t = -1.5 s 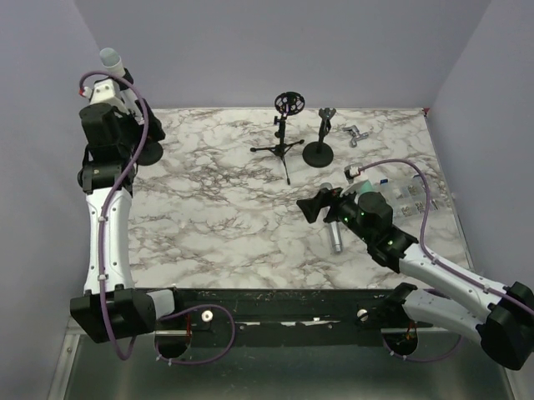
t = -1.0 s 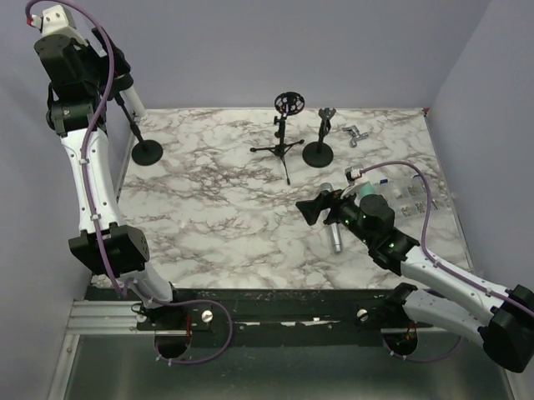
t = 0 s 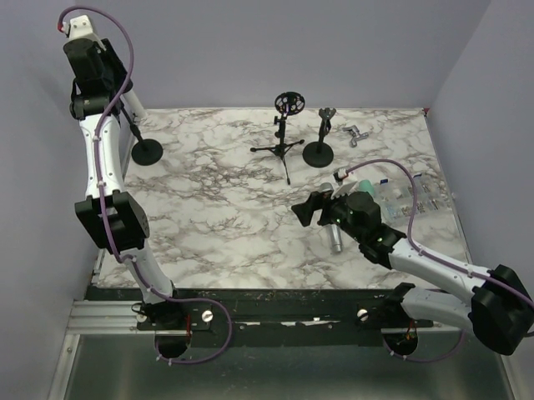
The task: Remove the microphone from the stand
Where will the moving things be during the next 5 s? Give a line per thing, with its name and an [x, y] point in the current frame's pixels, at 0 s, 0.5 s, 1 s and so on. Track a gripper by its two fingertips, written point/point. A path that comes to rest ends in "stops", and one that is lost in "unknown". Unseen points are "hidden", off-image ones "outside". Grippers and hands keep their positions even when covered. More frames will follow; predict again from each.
white microphone: [125, 85] [153, 114] [181, 142] [199, 166] [203, 176] [207, 187] [213, 184] [219, 183] [225, 183] [230, 182] [237, 182]
black round-base microphone stand with ring clip: [138, 125] [163, 147] [189, 170] [203, 192] [206, 204] [208, 216] [211, 218] [214, 219] [218, 221] [225, 219] [232, 217]
robot's left gripper: [102, 66]/[115, 62] [153, 111]/[168, 108] [176, 144]/[192, 143] [193, 156]/[208, 156] [206, 155]/[222, 156] [172, 159]/[209, 161] [108, 206]/[145, 205] [129, 217]/[166, 215] [164, 213]/[198, 218] [196, 197]/[226, 212] [217, 190]/[225, 195]
robot's right gripper: [293, 205]/[316, 199] [293, 203]/[316, 196] [284, 203]/[305, 196] [275, 212]/[295, 205] [252, 220]/[274, 208] [229, 192]/[254, 177] [187, 180]/[219, 159] [189, 170]/[214, 157] [205, 173]/[221, 161] [214, 177]/[226, 162] [215, 180]/[227, 164]

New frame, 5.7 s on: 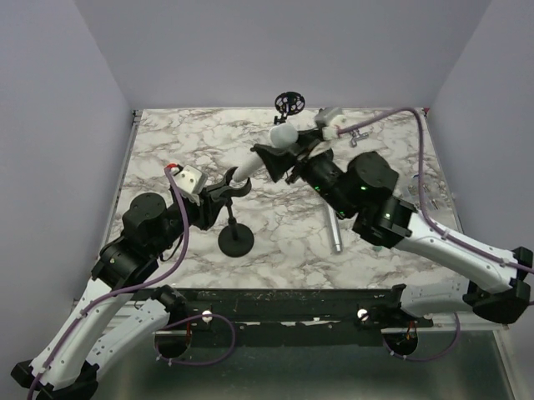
white microphone: [266, 152] hidden hidden hidden [350, 220] [349, 218] stops
robot's left gripper: [215, 191]/[225, 197] [207, 190]/[229, 202] [201, 185]/[232, 201] [182, 157]/[219, 170] [173, 162]/[210, 170] [151, 167]/[191, 170] [152, 166]/[191, 169] [155, 165]/[194, 169] [159, 164]/[198, 168] [162, 164]/[201, 168] [163, 164]/[202, 168]
robot's right gripper: [259, 142]/[276, 130] [329, 140]/[351, 137] [340, 169]/[359, 167] [347, 195]/[364, 193] [346, 200]/[361, 199] [343, 201]/[358, 199] [347, 198]/[361, 196] [342, 197]/[356, 194] [338, 196]/[357, 193] [331, 184]/[356, 183] [270, 192]/[284, 192]

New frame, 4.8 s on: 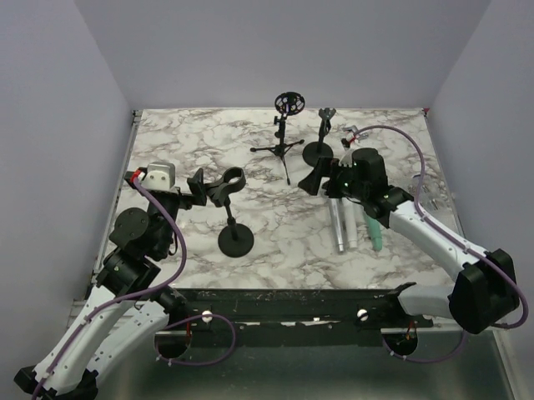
robot's right gripper: [300, 184]/[322, 186] [241, 205]/[249, 206] [222, 185]/[233, 192] [219, 181]/[232, 188] [220, 181]/[228, 186] [223, 190]/[229, 195] [224, 204]/[233, 210] [228, 206]/[248, 203] [245, 225]/[263, 212] [240, 255]/[258, 239] [225, 228]/[241, 215]

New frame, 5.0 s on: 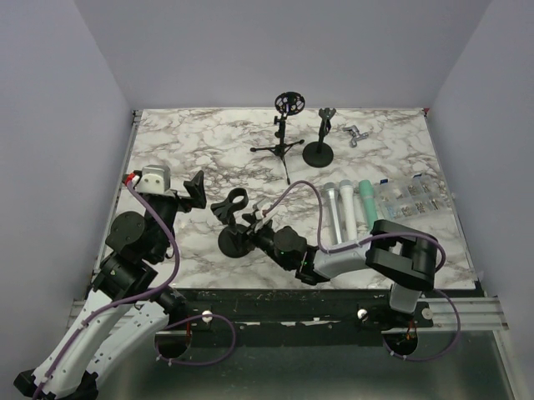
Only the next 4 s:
black round-base microphone stand with ring clip: [233, 224] [236, 200] [241, 160] [233, 141] [225, 131] [229, 126] stops
robot's left gripper: [164, 166]/[202, 171] [160, 167]/[198, 172] [158, 168]/[196, 172] [156, 168]/[195, 173] [159, 168]/[197, 172] [162, 167]/[200, 172] [162, 167]/[200, 172] [161, 167]/[199, 172] [154, 169]/[193, 173]
robot's right gripper: [225, 228]/[241, 215] [225, 207]/[232, 203] [235, 152]/[243, 150] [225, 135]/[232, 133] [219, 126]/[226, 124] [218, 125]/[234, 120] [212, 148]/[238, 137] [258, 203]/[284, 194] [332, 189]/[359, 188]

